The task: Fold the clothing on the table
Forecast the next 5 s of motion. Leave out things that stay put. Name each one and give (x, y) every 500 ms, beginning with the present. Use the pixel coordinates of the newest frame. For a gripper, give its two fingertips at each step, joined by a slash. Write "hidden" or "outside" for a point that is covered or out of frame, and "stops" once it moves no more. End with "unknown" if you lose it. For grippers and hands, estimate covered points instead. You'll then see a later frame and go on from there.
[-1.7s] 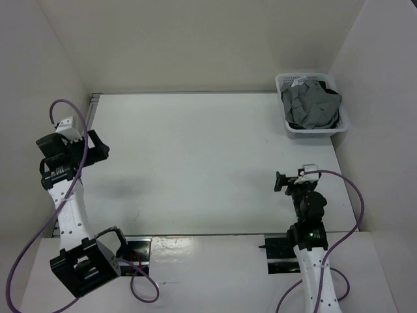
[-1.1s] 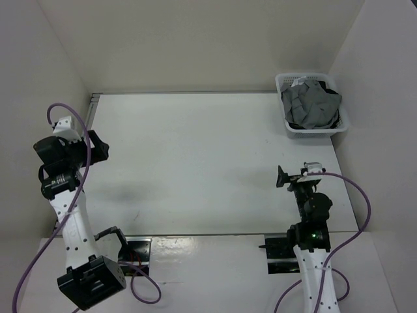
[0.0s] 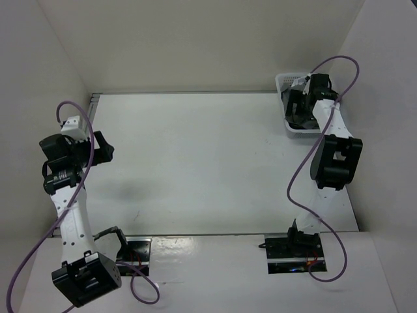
grey pleated skirt: (310, 104) (310, 105) (304, 96) (284, 91) (236, 174) (236, 175) (236, 175) (236, 175) (237, 176) (237, 177) (214, 168)
robot's left gripper: (90, 151)/(112, 147) (89, 151)/(112, 147) (89, 151)/(112, 147) (89, 150)/(112, 147) (89, 150)/(112, 146) (109, 149)/(129, 150) (163, 138)/(176, 142) (184, 151)/(196, 153) (186, 143)/(195, 145) (192, 150)/(192, 150) (166, 138)/(166, 138)
robot's right gripper: (288, 115)/(308, 118) (294, 106)/(314, 110) (303, 111)/(303, 111) (291, 64)/(292, 64) (257, 128)/(279, 114) (251, 137)/(270, 123) (255, 152)/(276, 140) (264, 152)/(286, 140) (265, 153)/(286, 141) (264, 151)/(285, 140) (255, 140)/(271, 134)

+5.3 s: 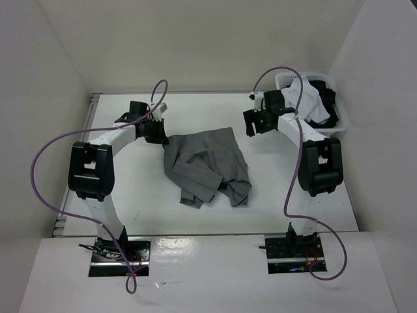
grey pleated skirt: (208, 164) (214, 168) (214, 168) (214, 168) (214, 168) (213, 170) (213, 170) (207, 152) (204, 144) (208, 175) (207, 196)
robot's left gripper: (168, 142)/(168, 142) (172, 146)/(172, 146) (171, 147)/(171, 147) (171, 147)/(171, 147) (171, 147)/(171, 147) (171, 148)/(171, 148) (171, 148)/(171, 148) (164, 124)/(164, 124) (146, 121)/(146, 121) (144, 153)/(144, 153) (160, 148)/(160, 148)
robot's right gripper: (247, 134)/(261, 129) (230, 135)/(242, 130) (230, 135)/(241, 130) (230, 131)/(240, 128) (231, 132)/(241, 129) (230, 137)/(240, 133) (231, 137)/(231, 137) (236, 119)/(236, 119) (247, 109)/(247, 109) (257, 149)/(257, 149) (235, 147)/(235, 147)

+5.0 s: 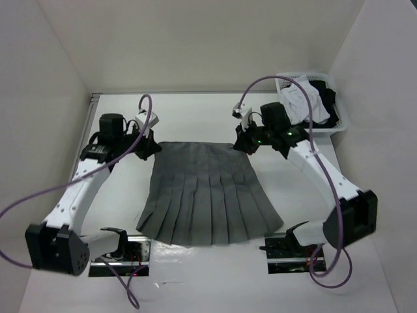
grey pleated skirt: (207, 196) (208, 182) (209, 168) (209, 168) (209, 168) (209, 168) (209, 168) (210, 169) (212, 170) (214, 173) (215, 175)
robot's left gripper: (161, 148)/(161, 148) (169, 133)/(169, 133) (153, 115)/(169, 121) (125, 105)/(146, 111) (138, 131)/(156, 134) (155, 131)/(165, 132) (158, 120)/(168, 122) (170, 127)/(175, 129) (172, 131)/(172, 131) (171, 135)/(171, 135) (171, 137)/(171, 137)
robot's right gripper: (234, 147)/(234, 147) (232, 133)/(232, 133) (236, 118)/(243, 114) (260, 104)/(282, 96) (248, 142)/(265, 136) (243, 132)/(257, 127) (240, 129)/(254, 124) (240, 129)/(253, 124) (239, 128)/(252, 123) (237, 132)/(249, 129) (233, 132)/(244, 129)

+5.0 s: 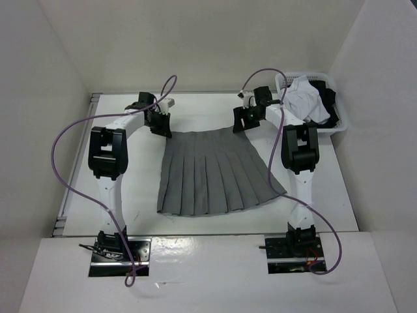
grey pleated skirt: (215, 175) (217, 177) (215, 165) (211, 147) (212, 159) (215, 177) (218, 183) stops
robot's left gripper: (171, 136)/(171, 137) (172, 139)/(172, 140) (170, 136)/(171, 136) (172, 103)/(172, 103) (164, 118)/(164, 119) (152, 163)/(153, 165) (140, 162)/(143, 165) (133, 145)/(144, 150) (113, 150)/(134, 151) stops
robot's right gripper: (233, 132)/(244, 129) (236, 131)/(240, 130) (239, 130)/(239, 130) (244, 103)/(244, 103) (249, 116)/(249, 116) (255, 158)/(255, 158) (256, 194)/(257, 176) (225, 188)/(228, 167) (212, 194)/(216, 173) (216, 187)/(228, 171) (224, 195)/(239, 182)

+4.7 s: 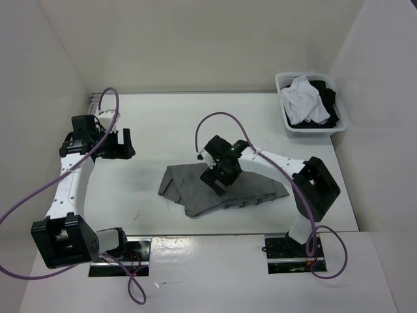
grey pleated skirt: (220, 187) (219, 184) (214, 168) (209, 158) (208, 159) stops
robot's left gripper: (114, 151)/(134, 152) (112, 151)/(133, 152) (112, 151)/(133, 152) (126, 149)/(145, 153) (143, 148)/(160, 153) (150, 151)/(160, 156) (153, 146)/(158, 150) (152, 153)/(157, 158) (156, 152)/(161, 157) (160, 157)/(162, 159) (157, 162)/(157, 162)
robot's right gripper: (220, 194)/(233, 178) (224, 193)/(240, 182) (218, 173)/(234, 162) (211, 160)/(224, 146) (210, 167)/(222, 151) (216, 167)/(228, 150) (239, 151)/(254, 136) (244, 150)/(260, 135) (246, 153)/(263, 139) (247, 154)/(264, 139) (249, 155)/(266, 144)

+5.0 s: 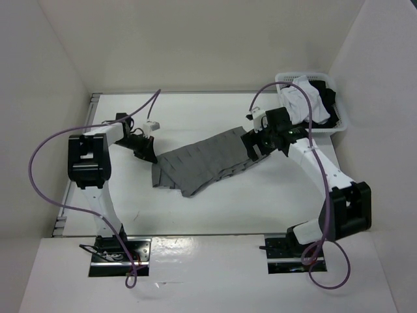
grey pleated skirt: (208, 162) (199, 161) (199, 161) (199, 161) (197, 162) (195, 163) (190, 163) (185, 166) (180, 172) stops
robot's left gripper: (156, 162)/(156, 162) (148, 166)/(148, 166) (148, 167)/(148, 167) (147, 167)/(147, 167) (147, 168)/(147, 168) (148, 168)/(148, 168) (151, 166)/(151, 166) (151, 166)/(151, 166) (152, 166)/(152, 166) (152, 166)/(152, 166) (135, 161)/(145, 162)
robot's right gripper: (249, 155)/(266, 144) (249, 148)/(266, 141) (244, 147)/(258, 143) (241, 147)/(253, 144) (241, 150)/(244, 149) (238, 150)/(238, 150) (212, 129)/(212, 129) (187, 144)/(187, 144) (166, 159)/(166, 159) (152, 184)/(159, 169) (166, 153)/(176, 136)

